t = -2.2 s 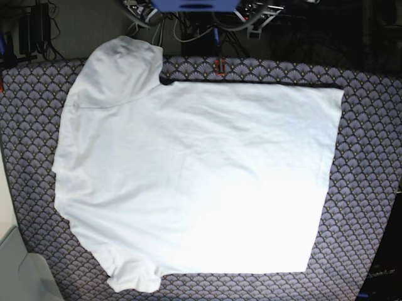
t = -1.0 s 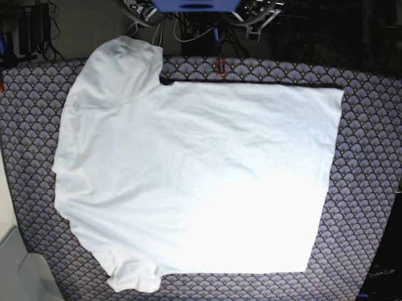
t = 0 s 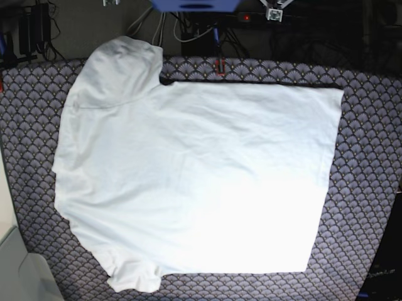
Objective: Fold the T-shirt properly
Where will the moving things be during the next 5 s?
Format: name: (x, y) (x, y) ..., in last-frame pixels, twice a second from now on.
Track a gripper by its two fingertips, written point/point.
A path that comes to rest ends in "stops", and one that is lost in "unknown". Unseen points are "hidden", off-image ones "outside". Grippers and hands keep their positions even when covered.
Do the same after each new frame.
robot's left gripper: (268, 7)/(268, 7) (280, 49)/(280, 49) (335, 65)/(335, 65) (351, 79)/(351, 79) (348, 81)/(347, 81) (344, 77)/(342, 78) (348, 86)/(338, 92) (347, 93)/(337, 100) (343, 91)/(333, 98) (336, 93)/(335, 94) (346, 89)/(345, 89)
robot's right gripper: outside (107, 40)/(105, 40) (95, 71)/(81, 70) (93, 72)/(81, 70) (106, 68)/(95, 66) (98, 71)/(97, 71) (98, 72)/(97, 71) (98, 72)/(97, 72) (98, 72)/(97, 72) (97, 72)/(96, 72) (107, 67)/(106, 67)

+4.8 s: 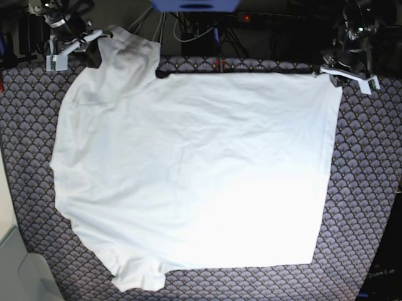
white T-shirt: (192, 164) (192, 169) (192, 182) (190, 198) stops
robot's left gripper: (339, 83)/(338, 84) (355, 116)/(354, 117) (345, 143)/(344, 144) (344, 163)/(343, 164) (331, 171)/(329, 172) (332, 175)/(330, 176) (351, 160)/(336, 171) (341, 144)/(325, 154) (336, 146)/(320, 156) (330, 150)/(328, 151) (329, 150)/(328, 151)
robot's right gripper: (100, 65)/(99, 65) (94, 91)/(93, 91) (84, 138)/(83, 138) (74, 166)/(74, 167) (72, 176)/(71, 176) (85, 172)/(84, 172) (77, 168)/(65, 169) (63, 152)/(51, 152) (63, 152)/(51, 152) (55, 152)/(43, 151) (60, 119)/(48, 119)

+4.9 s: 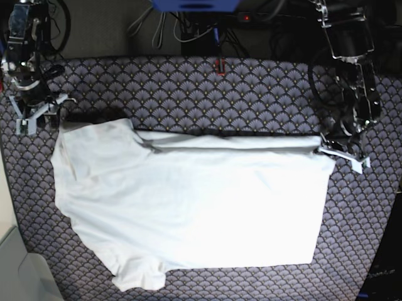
white T-shirt: (189, 199) (189, 199) (189, 199) (189, 199) (190, 196) (191, 189) (193, 181) (197, 184) (198, 185) (200, 171) (197, 162)
robot's left gripper: (329, 150)/(328, 151) (329, 150)/(328, 151) (330, 150)/(328, 151) (330, 150)/(328, 151) (329, 149)/(327, 150) (343, 151)/(341, 151) (345, 139)/(343, 140) (345, 150)/(343, 151) (349, 149)/(347, 150) (360, 134)/(358, 135) (350, 120)/(348, 120)
robot's right gripper: (58, 126)/(47, 126) (63, 123)/(47, 123) (74, 128)/(57, 128) (74, 128)/(59, 129) (79, 125)/(78, 125) (59, 130)/(57, 130) (57, 126)/(55, 127) (64, 149)/(62, 150) (64, 136)/(63, 137) (61, 105)/(60, 106) (40, 131)/(39, 132)

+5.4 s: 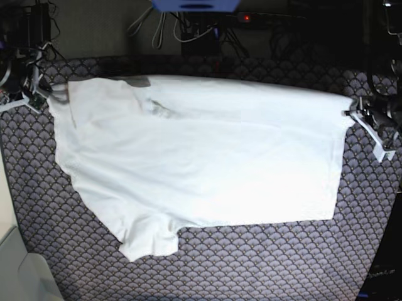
robot's left gripper: (355, 116)/(353, 116) (355, 116)/(353, 117) (355, 116)/(353, 116) (345, 111)/(343, 111) (348, 100)/(344, 101) (356, 99)/(336, 103) (385, 116)/(367, 125) (370, 173)/(350, 182) (356, 179)/(337, 187) (359, 184)/(340, 192) (355, 184)/(337, 194)
robot's right gripper: (50, 91)/(48, 93) (54, 102)/(53, 104) (47, 99)/(46, 101) (61, 85)/(60, 87) (60, 79)/(59, 81) (58, 70)/(49, 81) (41, 87)/(28, 100) (75, 162)/(60, 175) (82, 185)/(67, 192) (98, 178)/(84, 185) (104, 190)/(90, 196)

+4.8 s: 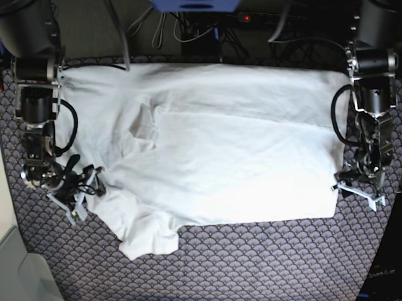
white T-shirt: (195, 147) (195, 147) (195, 147) (195, 147) (195, 147) (195, 147) (194, 145) (194, 142) (193, 139) (194, 136) (195, 131)
robot's left gripper: (362, 182)/(345, 192) (346, 184)/(327, 191) (344, 183)/(325, 191) (334, 188)/(315, 193) (324, 190)/(322, 191) (324, 188)/(323, 188) (333, 191)/(331, 191) (335, 191)/(333, 192) (337, 194)/(336, 194) (335, 191)/(334, 192) (341, 186)/(339, 187)
robot's right gripper: (103, 189)/(88, 195) (105, 188)/(90, 195) (107, 189)/(93, 196) (107, 189)/(93, 196) (101, 193)/(100, 194) (92, 193)/(90, 194) (86, 190)/(85, 191) (76, 191)/(75, 192) (69, 189)/(68, 190) (71, 178)/(70, 179) (63, 168)/(61, 169)

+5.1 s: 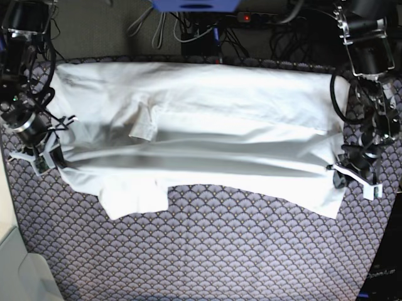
white T-shirt: (195, 130) (197, 127) (199, 124) (198, 120) (197, 118) (195, 116) (193, 114) (192, 110) (192, 108) stops
robot's left gripper: (341, 186)/(340, 186) (348, 172)/(346, 172) (353, 167)/(352, 167) (353, 151)/(352, 151) (351, 140)/(350, 140) (348, 127)/(347, 127) (346, 126)/(345, 126) (346, 125)/(344, 126) (343, 118)/(342, 118) (348, 112)/(337, 113) (346, 109)/(334, 109)
robot's right gripper: (64, 166)/(62, 167) (66, 154)/(64, 155) (72, 133)/(71, 134) (77, 124)/(75, 125) (77, 118)/(76, 119) (77, 117)/(76, 118) (77, 116)/(75, 117) (77, 107)/(76, 108) (71, 100)/(69, 101) (71, 100)/(69, 101) (69, 90)/(62, 96)

